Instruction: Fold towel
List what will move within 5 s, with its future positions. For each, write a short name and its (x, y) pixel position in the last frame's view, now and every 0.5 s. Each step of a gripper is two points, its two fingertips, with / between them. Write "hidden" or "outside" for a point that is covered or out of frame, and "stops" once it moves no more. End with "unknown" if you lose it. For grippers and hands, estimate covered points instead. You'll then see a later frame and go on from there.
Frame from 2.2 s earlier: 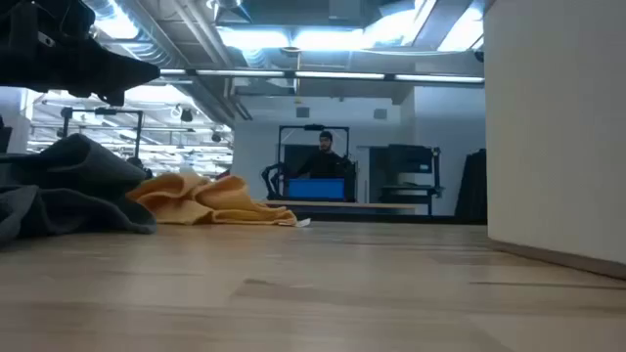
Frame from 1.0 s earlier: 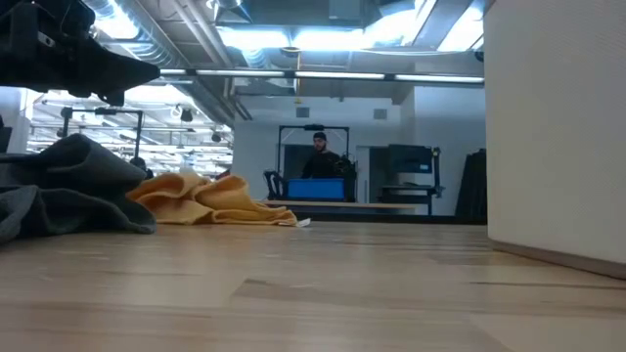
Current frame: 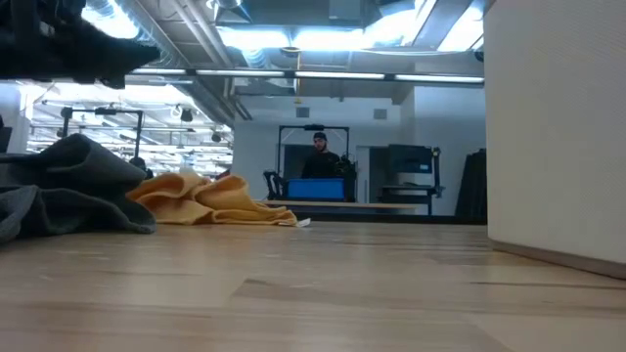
cream fabric storage box: (572, 127) (573, 127) (574, 127) (574, 127) (574, 127) (561, 131) (530, 140) (514, 125) (507, 141) (478, 154) (473, 155)
robot's left gripper: (157, 48)/(156, 47) (154, 14)/(153, 13) (159, 26)/(158, 25) (161, 44)/(160, 43) (161, 44)/(161, 44) (166, 52)/(166, 52) (166, 55)/(166, 55) (166, 55)/(166, 54) (166, 55)/(166, 54) (166, 55)/(166, 54) (166, 49)/(166, 48)
robot's right gripper: (503, 72)/(502, 72) outside outside outside outside/(604, 17) (606, 62)/(585, 70) (489, 67)/(488, 67) (431, 99)/(431, 99) (414, 138)/(414, 137) (408, 138)/(406, 132) (393, 59)/(395, 55)

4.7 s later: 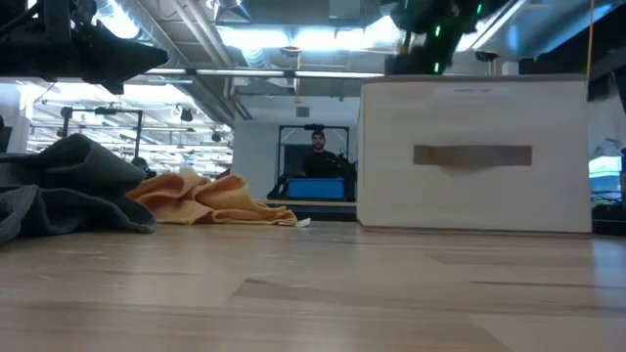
gray waffle towel: (64, 194) (64, 194) (64, 194) (64, 194) (64, 194) (64, 194) (63, 198) (66, 174) (101, 163) (135, 151) (148, 147)
robot's left gripper: (166, 55)/(166, 54) (176, 38)/(175, 37) (196, 69)/(196, 68) (141, 83)/(140, 82) (72, 132)/(70, 131) (38, 156)/(22, 159) (33, 163)/(24, 170) (93, 104)/(92, 104) outside outside outside
robot's right gripper: (408, 112)/(406, 101) (384, 24)/(383, 36) (390, 24)/(376, 44) (411, 9)/(392, 36) (400, 38)/(386, 58) (400, 53)/(385, 71) (397, 55)/(384, 71) (388, 35)/(375, 55) outside (333, 6)/(326, 26) (262, 161)/(273, 162)

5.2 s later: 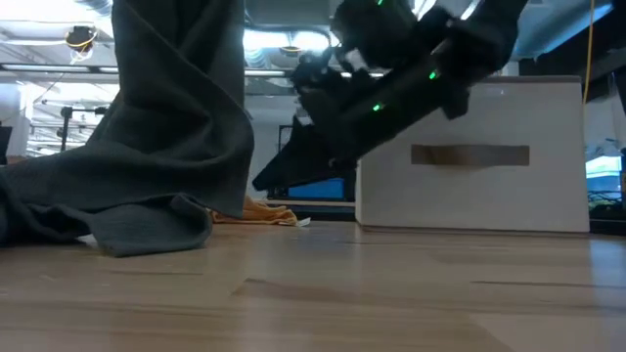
gray waffle towel: (148, 147) (147, 147) (143, 139) (196, 149) (233, 153) (271, 158) (308, 162) (289, 173) (303, 176) (336, 178) (370, 179)
robot's left gripper: outside outside outside outside outside outside (164, 22)/(164, 21) (240, 26)/(240, 26) (272, 37)/(272, 37) (272, 34)/(272, 33) (260, 24)/(260, 23)
robot's right gripper: (252, 184)/(264, 186) (231, 164)/(240, 171) (242, 112)/(242, 113) outside outside outside (522, 57)/(522, 57) outside outside (286, 41)/(296, 54) (342, 54)/(342, 54)

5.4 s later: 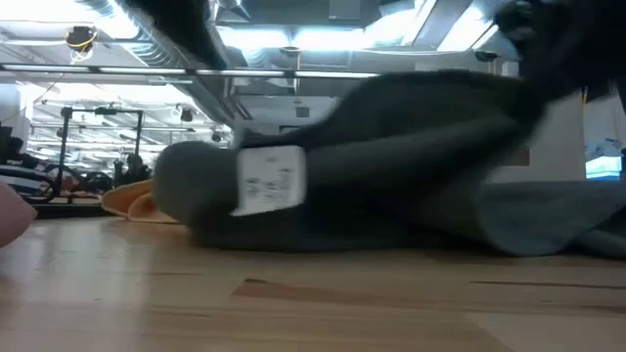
gray waffle towel: (396, 181) (401, 207) (401, 212) (400, 209) (401, 209) (401, 209) (416, 147) (465, 166) (461, 195) stops
robot's left gripper: (219, 71)/(214, 64) (260, 169)/(252, 177) (293, 167)/(285, 177) (322, 157)/(327, 160) (321, 159)/(326, 161) (321, 159)/(326, 161) (273, 50)/(274, 43) (257, 101)/(258, 100) (294, 171)/(293, 176) (264, 204)/(271, 202) (269, 224)/(275, 222)
robot's right gripper: (520, 118)/(520, 118) (603, 158)/(589, 157) (515, 32)/(477, 42) (449, 182)/(410, 159) (397, 226)/(365, 199) (377, 188)/(375, 187) outside outside outside outside outside

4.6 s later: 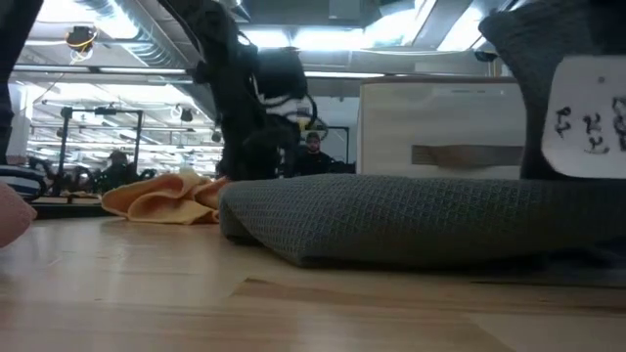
gray waffle towel: (465, 196) (463, 192) (460, 182) (441, 126) (440, 109) (395, 104) (420, 107) (390, 105) (360, 103) (365, 104) (386, 113)
robot's left gripper: (262, 211)/(269, 210) (270, 224)/(275, 222) (278, 193)/(278, 193) outside outside outside outside outside outside outside outside

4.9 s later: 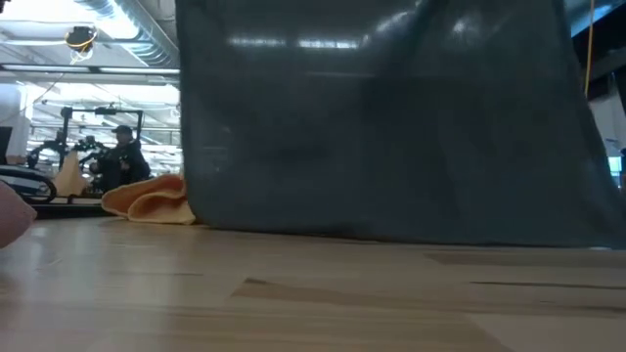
gray waffle towel: (386, 112) (386, 117) (323, 171) (284, 210) (284, 210) (279, 215) (277, 217) stops
robot's left gripper: outside outside outside (148, 30)/(148, 30) (148, 28)/(148, 28) (147, 28)/(147, 28) (147, 33)/(147, 33) (145, 42)/(145, 42) stops
robot's right gripper: outside outside (554, 24)/(554, 24) (519, 136)/(518, 136) (480, 130)/(479, 131) (479, 140)/(467, 151) (443, 197)/(435, 194) (585, 233)/(553, 237) outside/(603, 228) outside outside/(590, 225)

